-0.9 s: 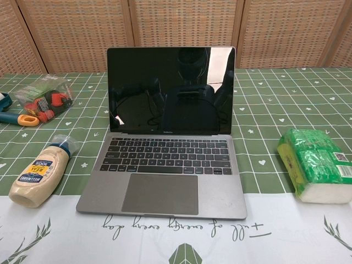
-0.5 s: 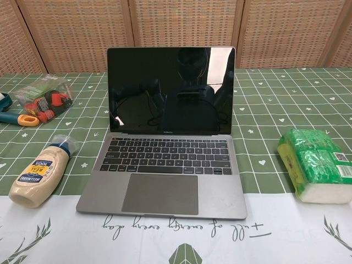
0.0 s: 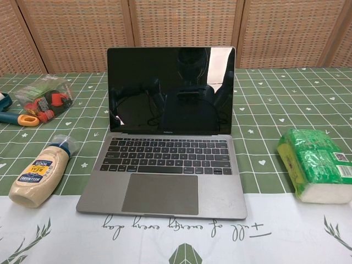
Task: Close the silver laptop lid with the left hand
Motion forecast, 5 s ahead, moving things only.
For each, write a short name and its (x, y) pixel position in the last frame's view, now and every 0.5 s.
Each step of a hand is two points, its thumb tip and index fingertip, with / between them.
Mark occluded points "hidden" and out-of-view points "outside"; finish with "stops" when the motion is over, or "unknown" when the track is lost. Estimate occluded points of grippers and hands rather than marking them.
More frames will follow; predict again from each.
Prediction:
silver laptop: (168, 136) (168, 136) (168, 136) (168, 136) (168, 136) (167, 133) (167, 134) (166, 143) (164, 163) (163, 176) (164, 178)
left five-fingered robot hand: outside (63, 40)/(91, 16) (107, 23)/(136, 23) (155, 30)/(174, 38) (164, 38)/(180, 48) (167, 33)/(176, 47) (164, 29)/(171, 53) (158, 46)/(166, 68) (148, 93)/(155, 118) (143, 134)/(150, 161) (143, 158)/(148, 184)

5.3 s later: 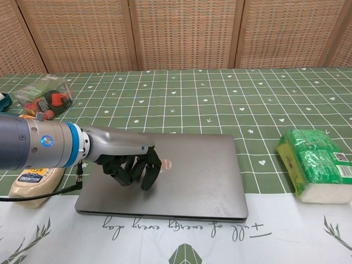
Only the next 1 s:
left five-fingered robot hand: (140, 164)/(145, 189) (139, 162)/(150, 184) (87, 133)/(118, 76)

